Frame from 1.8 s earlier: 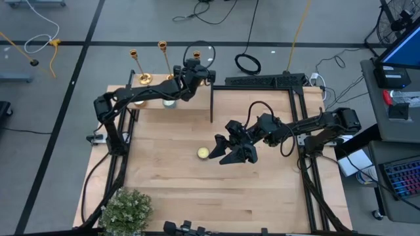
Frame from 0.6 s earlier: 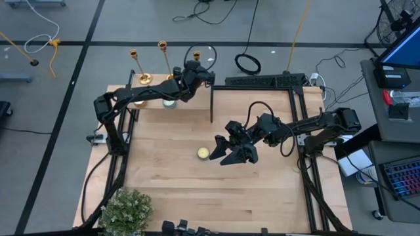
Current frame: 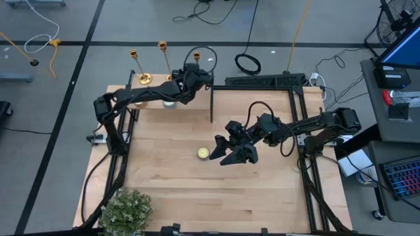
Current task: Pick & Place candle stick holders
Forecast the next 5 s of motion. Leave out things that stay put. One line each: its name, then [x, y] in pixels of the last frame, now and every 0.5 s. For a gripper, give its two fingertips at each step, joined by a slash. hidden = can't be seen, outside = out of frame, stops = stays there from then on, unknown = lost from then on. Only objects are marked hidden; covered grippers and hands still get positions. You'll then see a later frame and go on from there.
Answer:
robot's left gripper: [190, 67]/[203, 69] [179, 66]/[192, 68] [179, 105]/[190, 111] [192, 176]/[194, 186] [178, 208]/[175, 218] [161, 184]/[165, 196] [162, 166]/[169, 177] [164, 162]/[171, 173] [164, 165]/[171, 176] [167, 164]/[174, 175] [167, 164]/[174, 175]
robot's right gripper: [220, 163]/[210, 158] [220, 163]/[210, 158] [223, 166]/[212, 162] [232, 171]/[220, 169] [224, 160]/[212, 156] [206, 152]/[202, 146] [206, 155]/[207, 145] [202, 165]/[203, 152] [206, 160]/[206, 145] stops

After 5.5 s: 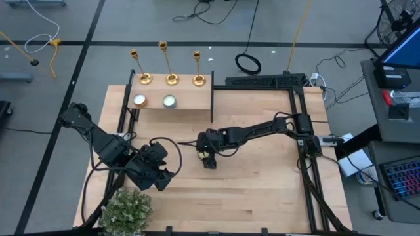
yellow candle in a tin: [203, 153] [203, 154] [203, 155] [202, 149] [200, 125] [203, 96] [200, 99] [200, 100] [199, 98] [196, 104] [197, 103]
robot's right gripper: [201, 160]/[203, 146] [202, 166]/[203, 152] [202, 163]/[204, 152] [202, 157]/[205, 145] [196, 133]/[200, 121] [199, 104]/[205, 94] [197, 105]/[203, 96] [197, 107]/[202, 97] [196, 104]/[201, 95] [196, 110]/[201, 100] [196, 109]/[202, 100]

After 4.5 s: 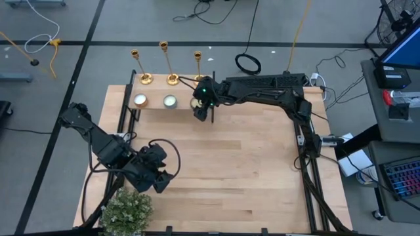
robot's left gripper: [167, 166]/[173, 176] [167, 166]/[173, 176] [167, 166]/[174, 177] [168, 166]/[175, 177] [168, 166]/[175, 177] [170, 162]/[178, 173] [191, 132]/[198, 138] [195, 108]/[199, 110] [195, 95]/[199, 96] [192, 99]/[196, 100] [193, 98]/[198, 100]
robot's right gripper: [196, 110]/[201, 100] [196, 109]/[202, 100] [199, 107]/[204, 97] [198, 108]/[204, 96] [193, 102]/[200, 90] [199, 87]/[207, 75] [235, 103]/[238, 97] [248, 122]/[249, 120] [251, 122]/[252, 121] stops

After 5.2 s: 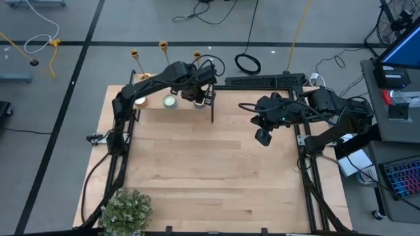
robot's left gripper: [194, 98]/[198, 99] [192, 99]/[197, 101] [192, 99]/[196, 100] [192, 99]/[196, 100] [194, 111]/[198, 113] [194, 106]/[194, 106] [197, 110]/[197, 110] [191, 100]/[196, 102] [191, 99]/[196, 100] stops
robot's right gripper: [251, 122]/[252, 121] [251, 122]/[252, 121] [251, 122]/[252, 121] [251, 122]/[252, 121] [252, 122]/[253, 121] [252, 122]/[252, 121] [252, 122]/[252, 121] [250, 125]/[250, 124] [248, 127]/[248, 127] [237, 124]/[237, 123] [237, 125]/[237, 124]

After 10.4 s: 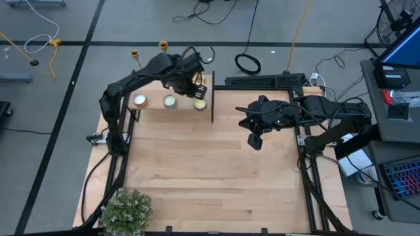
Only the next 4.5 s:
robot's left gripper: [190, 94]/[194, 95] [202, 116]/[202, 116] [202, 110]/[202, 110] [202, 111]/[202, 111] [204, 114]/[204, 114] [202, 111]/[202, 111] [202, 110]/[202, 110] [201, 109]/[201, 109] [205, 109]/[205, 109] [187, 80]/[187, 80]

